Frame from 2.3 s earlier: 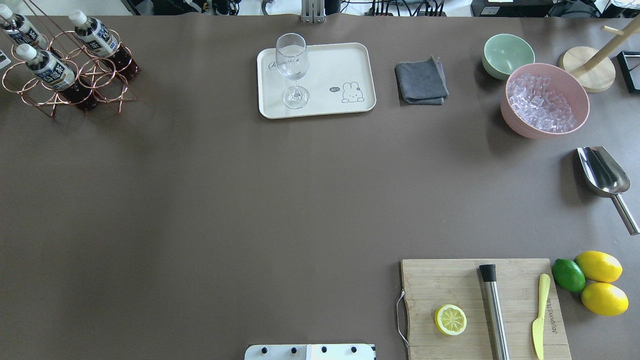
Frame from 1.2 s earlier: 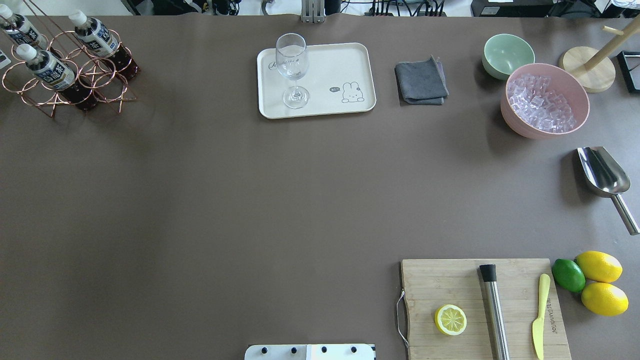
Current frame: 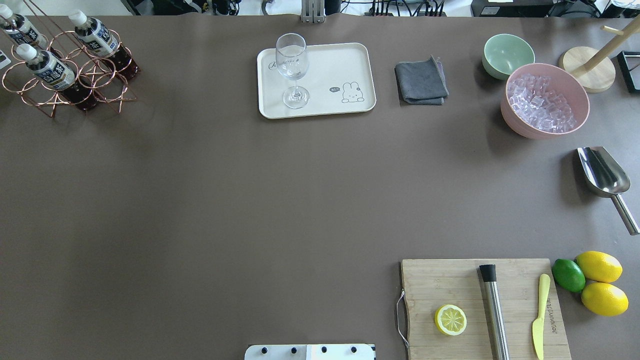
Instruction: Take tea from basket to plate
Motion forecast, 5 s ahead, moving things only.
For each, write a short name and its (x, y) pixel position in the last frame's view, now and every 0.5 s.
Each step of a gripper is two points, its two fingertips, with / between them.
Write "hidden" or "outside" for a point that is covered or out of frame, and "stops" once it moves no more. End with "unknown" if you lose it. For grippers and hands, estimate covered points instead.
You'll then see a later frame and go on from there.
robot's right gripper: outside outside outside outside outside outside (620, 117)/outside (602, 120)/outside (596, 120)/(639, 109) stops

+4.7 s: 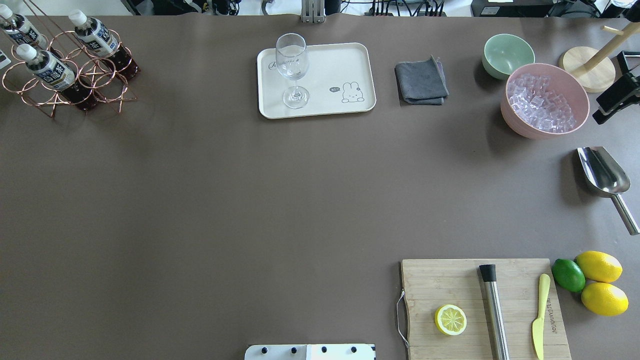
copper wire basket: (66, 66) (65, 67) (46, 72) (48, 74) (58, 73) (82, 87) (115, 111) (155, 132) (193, 152) (213, 169) (247, 188)
tea bottle with white cap: (105, 46) (104, 46) (80, 41) (84, 43) (97, 42) (130, 58) (165, 81) (202, 103) (239, 123) (255, 135) (286, 151)
tea bottle with white cap: (58, 78) (58, 79) (36, 78) (35, 79) (46, 78) (78, 97) (115, 124) (154, 149) (193, 168) (214, 183) (248, 201)
tea bottle with white cap: (31, 40) (30, 42) (4, 76) (4, 77) (12, 64) (36, 60) (68, 89) (107, 113) (148, 132) (165, 150) (198, 170)
robot's left gripper: outside outside outside outside outside outside (40, 28)/(41, 39) (90, 60)/(91, 71) (138, 91)/(139, 102) (166, 107)/(168, 118) (206, 133)/(208, 144)

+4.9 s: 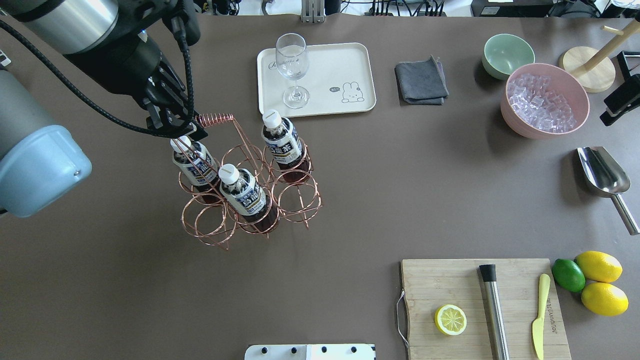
copper wire basket: (248, 186) (241, 198) (273, 197) (264, 200) (285, 202) (294, 202) (297, 204) stops
tea bottle with white cap: (286, 148) (287, 166) (315, 163) (310, 172) (327, 170) (334, 169) (340, 176) stops
tea bottle with white cap: (249, 199) (243, 212) (274, 213) (265, 215) (285, 215) (294, 215) (297, 219) (298, 221) stops
tea bottle with white cap: (199, 169) (195, 177) (226, 179) (219, 175) (240, 177) (250, 179) (256, 181) stops
robot's left gripper: (202, 129)/(204, 140) (226, 142)/(227, 154) (238, 148)/(239, 160) (262, 146)/(263, 158) (271, 150)/(272, 161) (273, 152)/(274, 163) (276, 157)/(278, 168) stops
robot's right gripper: (604, 121)/outside (606, 121)/outside (621, 115)/outside outside outside (578, 140)/(627, 131) (538, 141)/(587, 140) (488, 123)/(534, 132) (414, 99)/(454, 122) (353, 101)/(389, 127) (330, 127)/(366, 153)

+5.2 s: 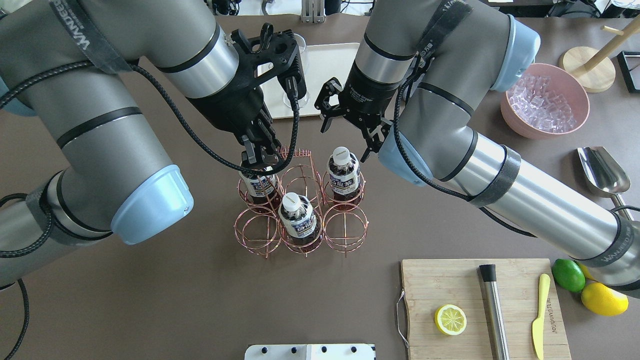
copper wire basket: (301, 206) (301, 206) (302, 206) (303, 205) (303, 203) (302, 192) (293, 184) (262, 163) (182, 112) (136, 85) (98, 71)
tea bottle with white cap: (344, 179) (341, 179) (339, 179) (342, 159) (341, 92) (361, 52) (377, 51) (383, 58) (370, 55) (352, 60) (344, 63)
tea bottle with white cap: (301, 222) (301, 222) (302, 221) (303, 220) (303, 218) (302, 208) (291, 200) (259, 179) (180, 127) (133, 97) (94, 80)
tea bottle with white cap: (260, 182) (260, 182) (259, 182) (260, 183) (258, 181) (259, 173) (245, 163) (207, 146) (123, 102) (76, 78) (41, 55)
robot's left gripper: (280, 159)/(281, 170) (280, 159)/(282, 170) (280, 159)/(282, 170) (280, 159)/(282, 170) (280, 158)/(281, 169) (276, 148)/(277, 160) (261, 130)/(262, 143) (212, 100)/(213, 112) (110, 42)/(113, 52) (41, 7)/(45, 17) outside/(14, 1)
robot's right gripper: (325, 133)/(362, 159) (328, 153)/(347, 165) (329, 157)/(343, 167) (336, 134)/(351, 145) (343, 52)/(358, 66) (359, 4)/(372, 17) (378, 15)/(391, 25) (381, 29)/(393, 38) (369, 25)/(382, 34) (347, 38)/(359, 46) (340, 40)/(353, 47)

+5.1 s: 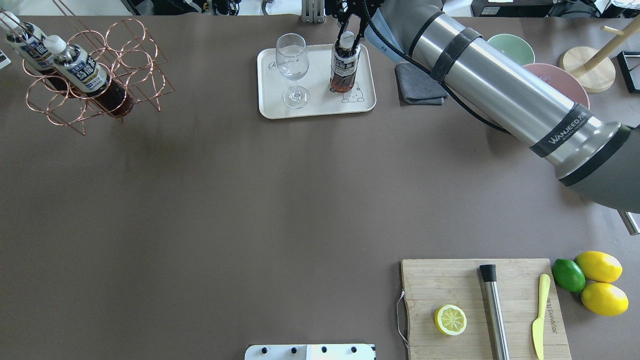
copper wire basket: (93, 70) (68, 66) (54, 62) (51, 53) (56, 48) (56, 50) (56, 52) (58, 54) stops
tea bottle with white cap: (90, 78) (53, 73) (36, 69) (31, 60) (38, 53) (39, 55) (40, 56) stops
tea bottle with white cap: (37, 52) (15, 44) (7, 38) (6, 29) (12, 21) (14, 22) (15, 23) (17, 24) stops
robot's right gripper: (340, 40)/(353, 48) (335, 32)/(363, 49) (331, 25)/(365, 46) (377, 63)/(416, 80) (521, 127)/(568, 128) outside outside outside outside outside outside

